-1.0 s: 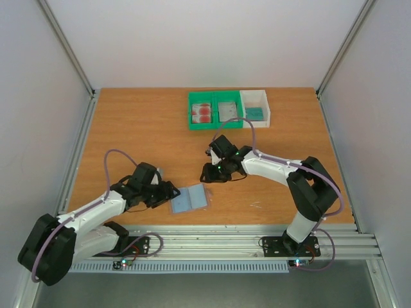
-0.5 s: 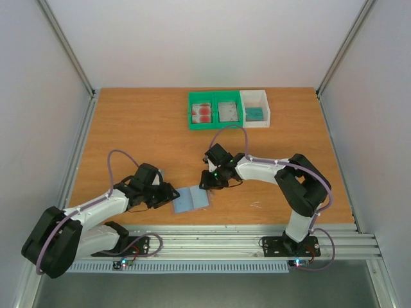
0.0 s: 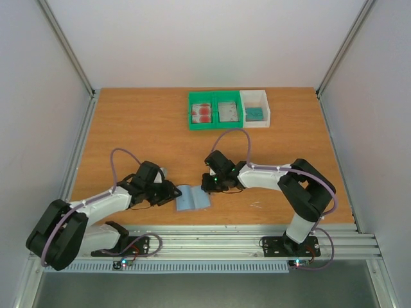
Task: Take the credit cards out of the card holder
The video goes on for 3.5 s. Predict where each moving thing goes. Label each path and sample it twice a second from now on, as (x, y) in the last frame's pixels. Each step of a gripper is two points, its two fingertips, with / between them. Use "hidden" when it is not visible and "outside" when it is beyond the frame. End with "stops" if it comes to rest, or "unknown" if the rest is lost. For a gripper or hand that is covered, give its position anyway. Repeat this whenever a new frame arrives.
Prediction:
robot's left gripper: (175, 197)/(181, 194) (171, 192)/(180, 189) (174, 196)/(180, 194) (180, 195)/(180, 195) (175, 196)/(182, 193) (166, 199)/(180, 194) (156, 186)/(175, 181) (136, 164)/(158, 165)
robot's right gripper: (202, 189)/(204, 188) (204, 193)/(208, 191) (205, 193)/(208, 192) (206, 192)/(208, 192) (207, 192)/(214, 190) (207, 196)/(217, 191) (217, 188)/(237, 175) (243, 166)/(269, 155)

